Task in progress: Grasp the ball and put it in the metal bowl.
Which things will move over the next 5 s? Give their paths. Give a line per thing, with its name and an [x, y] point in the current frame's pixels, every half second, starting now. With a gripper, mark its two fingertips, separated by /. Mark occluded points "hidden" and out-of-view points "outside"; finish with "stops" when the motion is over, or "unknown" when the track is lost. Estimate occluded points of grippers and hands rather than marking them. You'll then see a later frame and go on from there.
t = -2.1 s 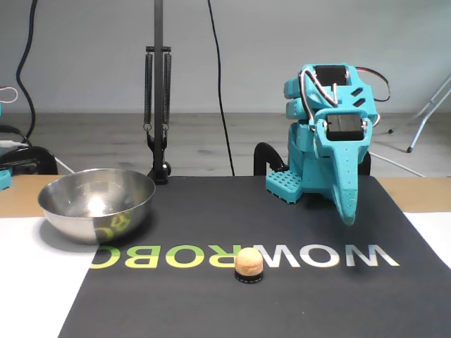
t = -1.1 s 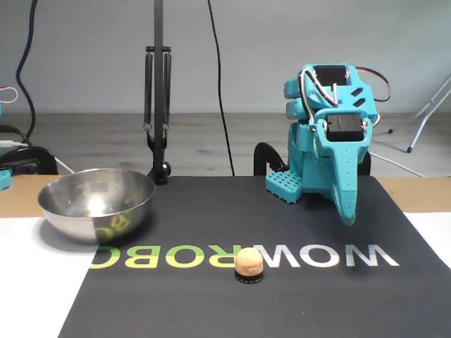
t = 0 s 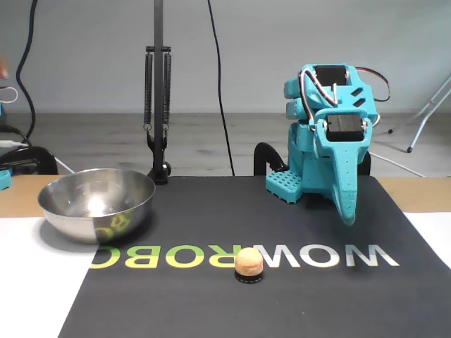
gripper: [348, 219]/[348, 218] [348, 219]/[348, 218] [350, 219]/[350, 218] [347, 220]/[347, 219] [341, 177]/[341, 177] [341, 143]/[342, 143] [335, 154]/[335, 155] [332, 180]/[332, 181] [332, 197]/[332, 198] [325, 202]/[326, 202] [319, 203]/[320, 203]

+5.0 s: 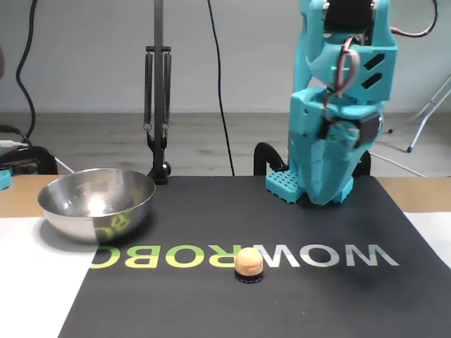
gripper: [319, 203]/[320, 203] [306, 208]/[308, 208] [302, 213]/[304, 214] [285, 217]/[286, 218] [267, 217]/[292, 225] [266, 217]/[297, 227] [266, 217]/[297, 227] [266, 216]/[312, 231] [262, 215]/[307, 231] [248, 217]/[292, 234] [241, 225]/[283, 242]

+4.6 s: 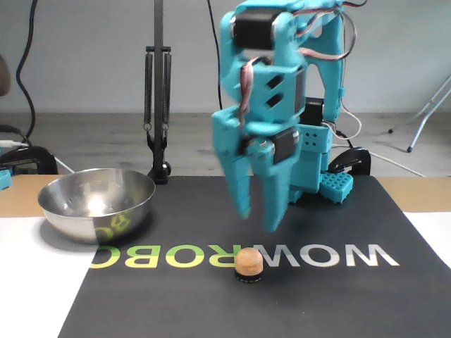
gripper: [246, 220]/[289, 238] [242, 225]/[285, 243] [237, 236]/[280, 254] [238, 237]/[280, 256] [234, 241]/[277, 260] [241, 249]/[285, 268] [240, 251]/[284, 270] [242, 255]/[285, 274] [240, 260]/[284, 279] [240, 260]/[284, 279] [240, 260]/[280, 278]

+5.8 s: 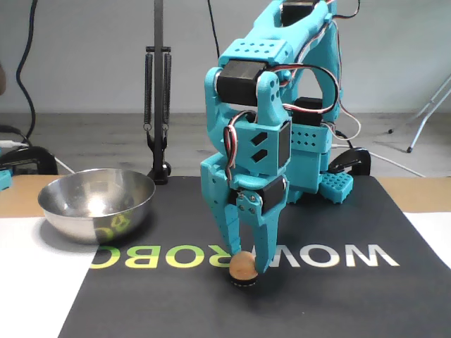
cork ball with black base: [244, 268] [229, 235] [214, 203] [183, 172] [160, 158] [144, 152] [112, 145] [98, 150] [90, 159] [82, 161] [82, 161]
gripper: [240, 260]/[280, 277] [240, 237]/[279, 254] [227, 202]/[263, 217] [185, 170]/[209, 184] [172, 161]/[171, 172] [155, 148]/[130, 152] [124, 148]/[86, 149] [111, 153]/[70, 154] [101, 161]/[60, 163] [93, 162]/[52, 163] [93, 162]/[52, 163]

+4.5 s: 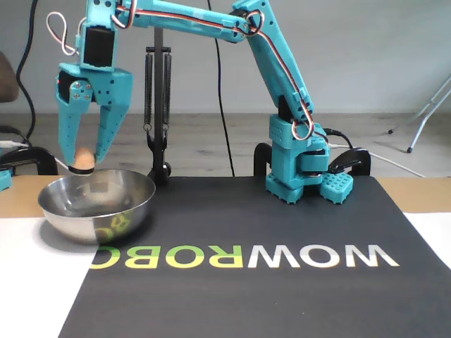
cork ball with black base: [82, 161] [82, 161] [91, 174] [114, 207] [108, 210] [101, 212] [97, 214] stops
gripper: [93, 162]/[52, 163] [93, 162]/[52, 163] [93, 162]/[51, 163] [93, 161]/[37, 162] [93, 161]/[37, 162] [93, 161]/[37, 162] [93, 162]/[80, 162] [93, 162]/[83, 162] [93, 160]/[93, 160] [96, 165]/[96, 165] [132, 154]/[132, 154]

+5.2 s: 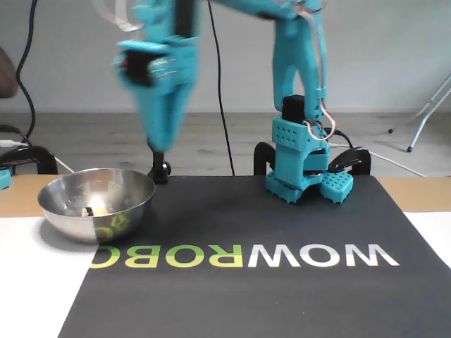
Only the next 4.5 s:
gripper: [160, 152]/[160, 152] [229, 149]/[229, 149] [315, 151]/[315, 151] [368, 179]/[368, 179] [375, 193]/[375, 193] [373, 182]/[373, 182] [374, 178]/[374, 178] [359, 214]/[359, 214] [356, 218]/[356, 218] [356, 218]/[356, 218]

